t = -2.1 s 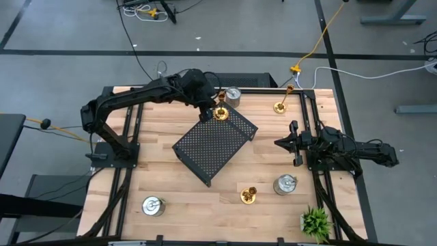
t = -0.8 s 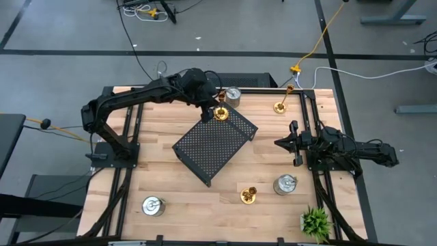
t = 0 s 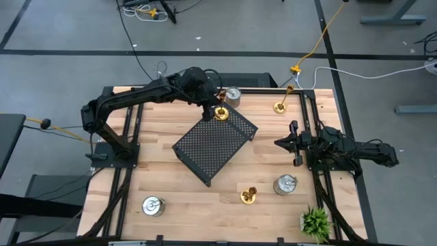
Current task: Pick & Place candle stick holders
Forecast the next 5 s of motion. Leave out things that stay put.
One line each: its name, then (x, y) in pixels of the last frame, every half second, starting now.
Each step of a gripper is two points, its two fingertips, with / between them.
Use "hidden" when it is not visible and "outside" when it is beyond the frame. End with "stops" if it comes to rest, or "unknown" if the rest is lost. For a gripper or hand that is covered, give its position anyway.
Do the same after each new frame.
robot's left gripper: (221, 102)/(221, 102) (217, 108)/(217, 108) (213, 114)/(213, 114) (214, 115)/(214, 115) (216, 109)/(216, 109) (216, 107)/(216, 107) (211, 104)/(211, 105) (201, 117)/(201, 117) (194, 138)/(194, 138) (188, 160)/(188, 160) (179, 178)/(179, 178)

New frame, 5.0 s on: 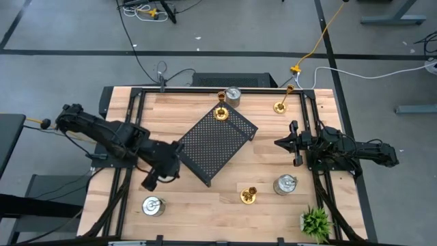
robot's left gripper: (179, 178)/(179, 178) (177, 199)/(176, 200) (172, 208)/(165, 216) (169, 206)/(156, 221) (161, 204)/(146, 223) (160, 204)/(145, 222) (159, 204)/(144, 221) stops

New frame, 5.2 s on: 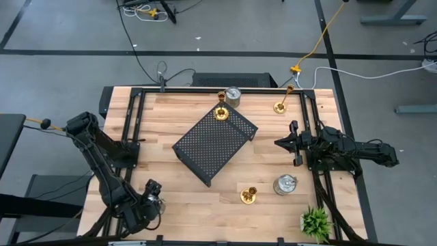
glass jar candle holder: (154, 206) (154, 206) (154, 206) (154, 206) (154, 206) (156, 206) (169, 193) (178, 181) (183, 171) (185, 159) (186, 148)
robot's left gripper: (158, 201)/(146, 220) (154, 199)/(143, 218) (156, 200)/(146, 219) (156, 200)/(146, 219) (156, 200)/(147, 219) (159, 198)/(150, 218) (169, 183)/(163, 203) (178, 163)/(178, 183) (180, 159)/(182, 177) (179, 151)/(181, 169) (181, 133)/(187, 149)

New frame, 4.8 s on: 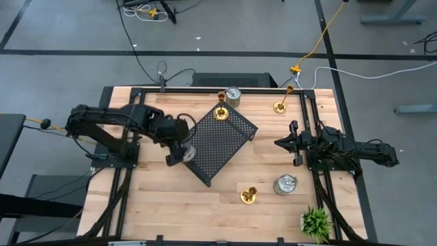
glass jar candle holder: (186, 152) (187, 141) stops
robot's left gripper: (181, 138)/(185, 155) (183, 129)/(189, 145) (184, 131)/(189, 147) (184, 129)/(188, 146) (186, 129)/(190, 147) (186, 130)/(190, 148) (186, 130)/(189, 148) (186, 130)/(189, 148) (186, 128)/(189, 147) (186, 128)/(189, 146) (182, 125)/(186, 144)

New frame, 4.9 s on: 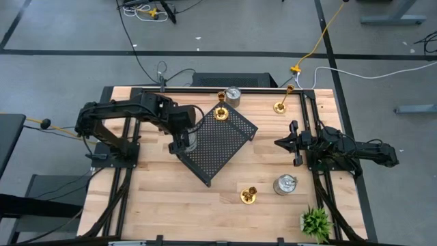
robot's left gripper: (182, 125)/(186, 143) (180, 130)/(182, 146) (177, 135)/(177, 144) (177, 137)/(177, 141) (177, 137)/(177, 138) (175, 137)/(175, 137) (165, 138)/(165, 138) (168, 139)/(168, 139) (172, 146)/(172, 147) (173, 147)/(173, 147) (169, 144)/(169, 144)

